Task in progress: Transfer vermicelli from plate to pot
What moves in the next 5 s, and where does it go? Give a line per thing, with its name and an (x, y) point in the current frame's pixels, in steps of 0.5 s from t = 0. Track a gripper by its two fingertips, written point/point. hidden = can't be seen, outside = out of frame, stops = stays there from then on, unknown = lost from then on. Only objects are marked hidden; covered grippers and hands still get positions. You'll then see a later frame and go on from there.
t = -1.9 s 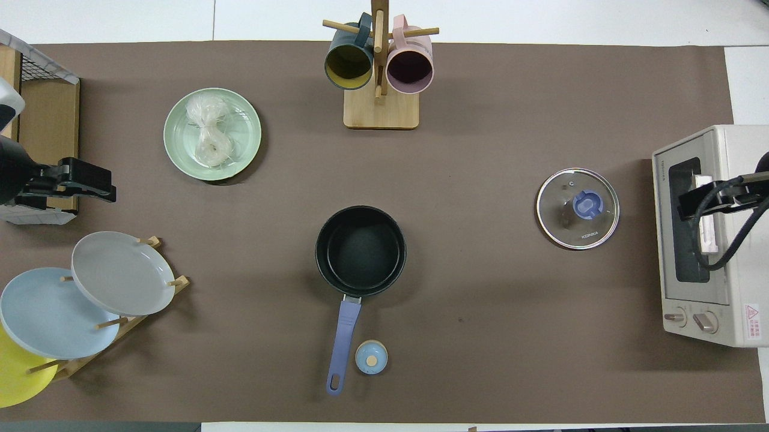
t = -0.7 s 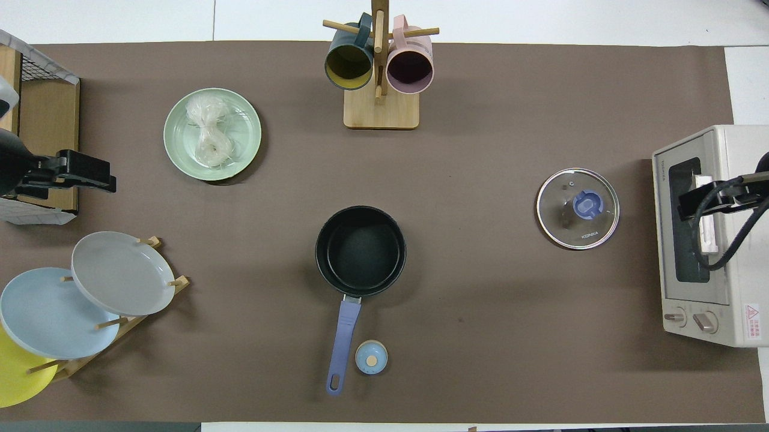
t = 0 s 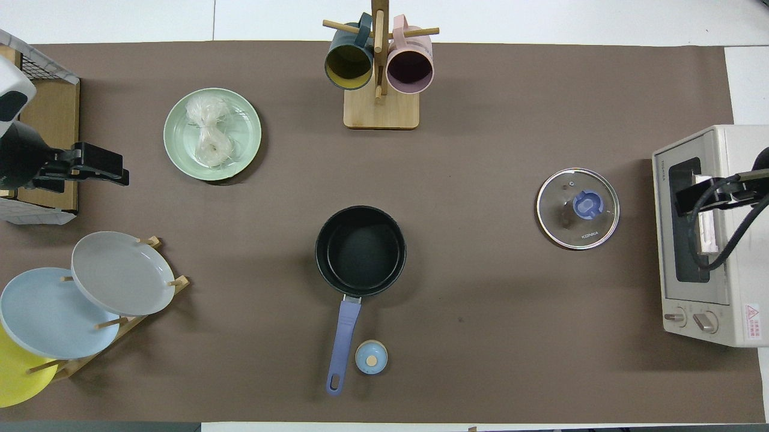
white vermicelli bundle: (210, 130) (210, 130) (210, 130) (210, 130) (210, 130) (210, 130) (203, 126) (195, 131) (271, 193) (345, 245) (366, 259)
glass lid with blue knob: (578, 209) (578, 209) (578, 209) (578, 209) (578, 209) (578, 209) (578, 209) (578, 209) (576, 209) (582, 196) (558, 183)
robot's left gripper: (121, 176)/(60, 183) (138, 164)/(80, 171) (190, 135)/(145, 142) (217, 122)/(176, 128) (220, 134)/(180, 137) (218, 135)/(190, 136) (211, 130)/(200, 130) (196, 131)/(186, 134) (260, 191)/(247, 194) (363, 259)/(352, 262) (366, 256)/(356, 259)
robot's right gripper: (748, 196)/(680, 205) (734, 182)/(668, 191) (654, 168)/(602, 178) (606, 181)/(562, 193) (611, 191)/(569, 206) (605, 191)/(565, 205) (605, 190)/(566, 205) (603, 193)/(564, 207) (596, 195)/(567, 206) (599, 189)/(571, 200) (591, 164)/(558, 173)

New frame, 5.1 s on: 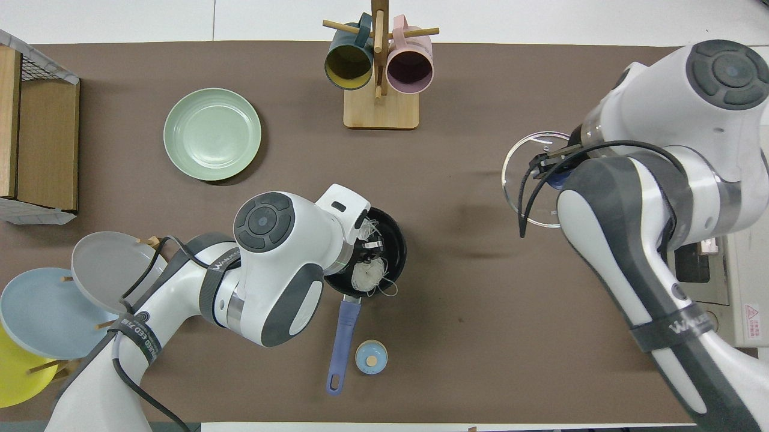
glass lid with blue knob: (550, 180) (491, 194) (459, 205) hidden hidden hidden hidden hidden hidden hidden (359, 251)
robot's left gripper: (367, 255)/(357, 258) (370, 250)/(347, 254) (254, 202)/(202, 212) (163, 195)/(104, 199) (145, 190)/(84, 195) (119, 193)/(52, 197) (127, 202)/(61, 206) (121, 202)/(53, 206) (112, 195)/(44, 200) stops
robot's right gripper: (576, 163)/(541, 172) (505, 179)/(468, 187) (463, 201)/(426, 207) (401, 223)/(365, 229) (372, 227)/(338, 233) (374, 230)/(340, 236) (377, 234)/(344, 240) (376, 237)/(343, 241) (376, 242)/(342, 245) (376, 242)/(343, 245) (383, 235)/(335, 239)

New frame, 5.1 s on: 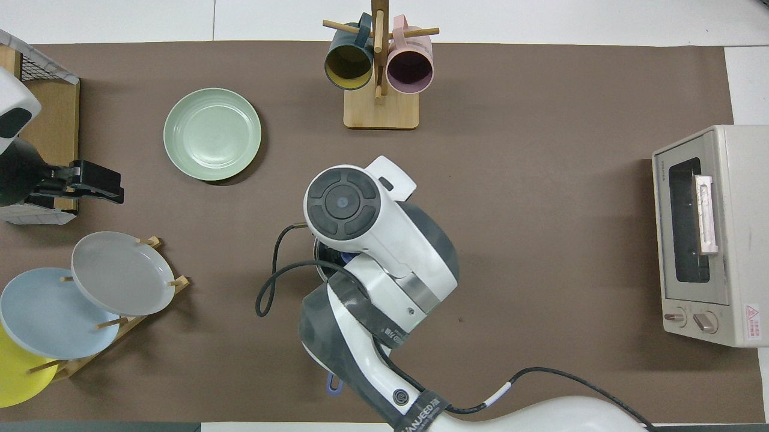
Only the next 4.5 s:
robot's right gripper: (388, 226)/(339, 228) (502, 187)/(444, 191) (653, 185)/(586, 185) (701, 184)/(633, 180) (738, 200)/(668, 198) (750, 202)/(680, 200) (759, 203)/(688, 201) (763, 203)/(692, 203) (759, 190)/(689, 191) (756, 189)/(686, 191)

